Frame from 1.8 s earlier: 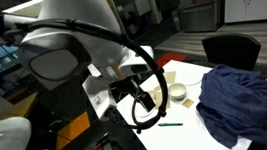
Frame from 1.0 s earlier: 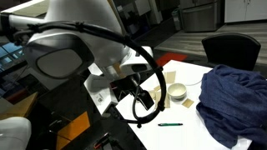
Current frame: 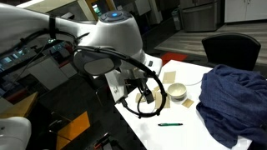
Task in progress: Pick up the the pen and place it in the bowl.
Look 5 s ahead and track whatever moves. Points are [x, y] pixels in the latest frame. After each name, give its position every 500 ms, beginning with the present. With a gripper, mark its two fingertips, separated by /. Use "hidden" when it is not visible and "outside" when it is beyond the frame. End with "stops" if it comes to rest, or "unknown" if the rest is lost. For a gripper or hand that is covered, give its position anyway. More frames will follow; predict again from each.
gripper: [149, 101]/[140, 87] [153, 100]/[145, 86] [157, 98]/[152, 85] [164, 103]/[161, 89] [170, 110]/[169, 96] [176, 114]/[175, 100] [174, 117]/[173, 103] [170, 121]/[170, 107] [169, 124]/[169, 110] [170, 130]/[169, 115] [171, 131]/[171, 121]

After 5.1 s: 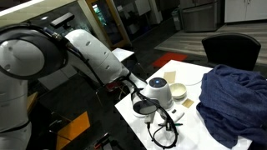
green pen: [170, 125] [172, 126] [176, 110] [178, 93] [178, 81] [181, 78] [183, 78] [183, 83] [181, 85] [180, 86] [180, 87]
gripper: [172, 130]/[171, 123] [174, 128]/[174, 126] [178, 112]/[178, 110] [180, 93]/[180, 92] [180, 80]/[180, 79] [182, 77]/[181, 76] [184, 78]/[183, 77] [185, 82]/[184, 81] [183, 84]/[182, 83] [184, 85]/[179, 81] [183, 85]/[176, 79]

